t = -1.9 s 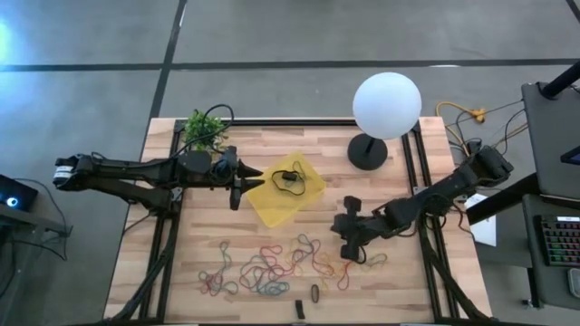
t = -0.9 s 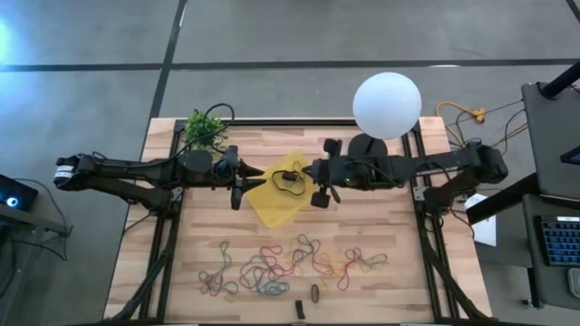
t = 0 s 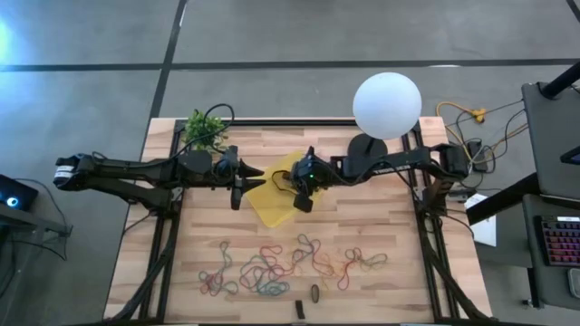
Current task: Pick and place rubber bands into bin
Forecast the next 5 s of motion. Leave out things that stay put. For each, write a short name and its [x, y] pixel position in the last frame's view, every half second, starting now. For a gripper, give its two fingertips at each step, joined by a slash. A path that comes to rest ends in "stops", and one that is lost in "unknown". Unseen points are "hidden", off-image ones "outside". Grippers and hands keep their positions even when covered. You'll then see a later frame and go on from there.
grey-green rubber band: [222, 261] [222, 261] [222, 261] [222, 261] [222, 261] [222, 261] [224, 263] [236, 252] [261, 217] [275, 200] [278, 199]
robot's left gripper: [264, 174]/[265, 180] [258, 200]/[258, 206] [232, 232]/[229, 238] [228, 246]/[224, 251] [227, 248]/[222, 253] [226, 249]/[221, 254] [224, 252]/[224, 252] [240, 241]/[240, 241] [261, 204]/[261, 204] [275, 184]/[275, 184] [277, 185]/[277, 185]
robot's right gripper: [291, 187]/[292, 184] [307, 205]/[307, 197] [333, 224]/[333, 217] [345, 224]/[346, 217] [346, 220]/[347, 214] [345, 220]/[346, 214] [345, 216]/[346, 211] [344, 214]/[345, 210] [343, 210]/[344, 206] stops

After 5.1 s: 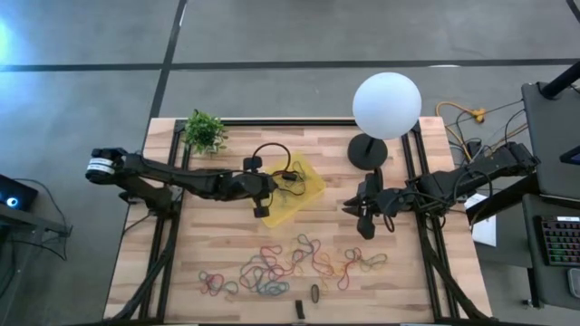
grey-green rubber band: [367, 258] [367, 258] [367, 258] [367, 258] [367, 258] [366, 257] [362, 256] [353, 253] [359, 235] [331, 230] [348, 224]
yellow rubber band: [371, 264] [371, 264] hidden hidden hidden hidden hidden [357, 255] [359, 237] [342, 225] [350, 221]
robot's left gripper: [277, 185]/[277, 185] [277, 179]/[278, 185] [274, 172]/[276, 178] stops
robot's right gripper: [342, 209]/[343, 206] [349, 228]/[349, 223] [362, 255]/[361, 251] [359, 259]/[358, 254] [359, 257]/[359, 253] [359, 256]/[359, 251] [357, 252]/[357, 252] [353, 251]/[353, 251] [356, 227]/[356, 227] [350, 217]/[350, 217] [345, 217]/[345, 217]

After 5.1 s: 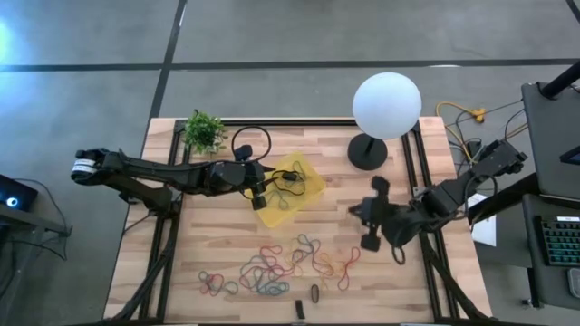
grey-green rubber band: [354, 222] [347, 226] [339, 230] [336, 235] [339, 243] [342, 251] stops
yellow rubber band: [353, 220] [351, 221] [349, 222] [348, 226] [349, 234] [350, 242] [348, 239] stops
robot's right gripper: [347, 208]/[347, 208] [346, 213]/[346, 213] [347, 216]/[347, 215] [349, 214]/[349, 214] [357, 220]/[357, 220] [365, 226]/[365, 226] [368, 230]/[370, 223] [352, 251]/[350, 243] [350, 260]/[348, 255] stops

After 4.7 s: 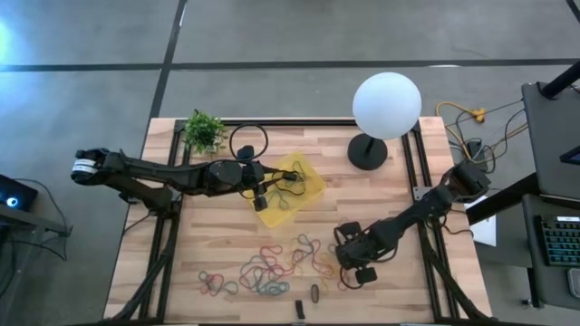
grey-green rubber band: [342, 251] [342, 251] [344, 251] [344, 218] [313, 187] [297, 189] [293, 193] [289, 197] stops
robot's left gripper: [279, 170]/[281, 177] [279, 170]/[281, 177] [279, 170]/[281, 177] [279, 170]/[281, 176] [282, 169]/[284, 175] [276, 170]/[277, 176] [273, 179]/[275, 185] [258, 228]/[257, 233] [263, 248]/[263, 254] [267, 243]/[268, 249] [263, 243]/[264, 248]
robot's right gripper: [349, 260]/[348, 256] [348, 258]/[348, 258] [348, 255]/[348, 255] [344, 219]/[344, 219] [311, 184]/[311, 184] [300, 183]/[301, 181] [304, 190]/[306, 183] [330, 218]/[330, 211] [353, 220]/[353, 215] [366, 217]/[366, 213] [366, 216]/[366, 213]

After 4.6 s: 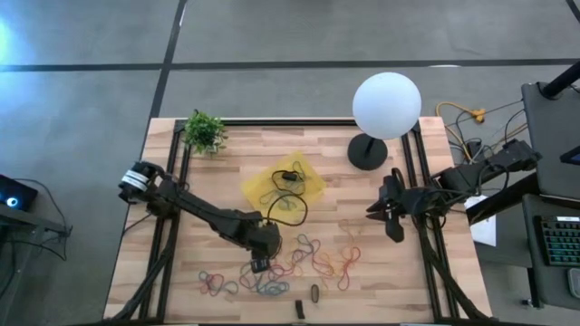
red rubber band: [270, 256] [270, 256] [270, 256] [271, 256] [271, 242] [270, 225] [271, 216] [272, 207] stops
robot's left gripper: [266, 244]/[267, 250] [263, 242]/[264, 248] [262, 249]/[263, 254] [262, 253]/[262, 253] [269, 241]/[269, 241] [270, 199]/[270, 199] [271, 185]/[271, 185] [271, 184]/[273, 189] [271, 186]/[273, 193] [264, 181]/[266, 187] [265, 182]/[268, 189]
robot's right gripper: [366, 216]/[366, 213] [366, 216]/[366, 213] [366, 215]/[366, 212] [366, 214]/[366, 211] [366, 214]/[366, 211] [364, 209]/[364, 206] [361, 205]/[361, 202] [357, 207]/[358, 204] [354, 239]/[354, 235] [351, 272]/[349, 264] [348, 270]/[346, 263]

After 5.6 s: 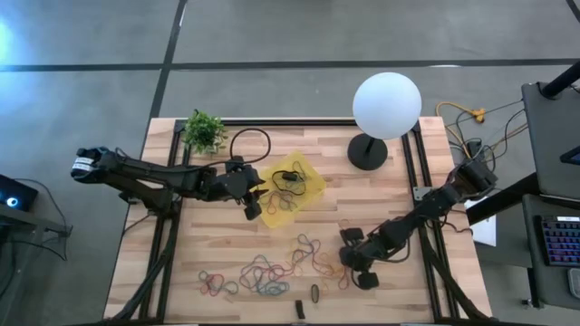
red rubber band: [349, 268] [338, 256] [319, 229] [300, 202] [290, 188] stops
blue-grey rubber band: [256, 266] [256, 266] [256, 266] [256, 266] [256, 266] [256, 266] [256, 266] [256, 266] [256, 266] [258, 264] [263, 254]
robot's left gripper: [265, 182]/[268, 189] [266, 182]/[268, 188] [270, 180]/[273, 187] [271, 181]/[274, 188] [271, 184]/[273, 191] [262, 207]/[263, 214] [256, 239]/[255, 246] [263, 252]/[261, 259] [265, 254]/[262, 261] [266, 254]/[266, 255] [272, 244]/[272, 244]
robot's right gripper: [348, 266]/[348, 265] [347, 262]/[347, 262] [329, 222]/[329, 222] [303, 182]/[303, 182] [298, 179]/[299, 176] [304, 187]/[305, 180] [325, 207]/[324, 199] [356, 211]/[356, 205] stops

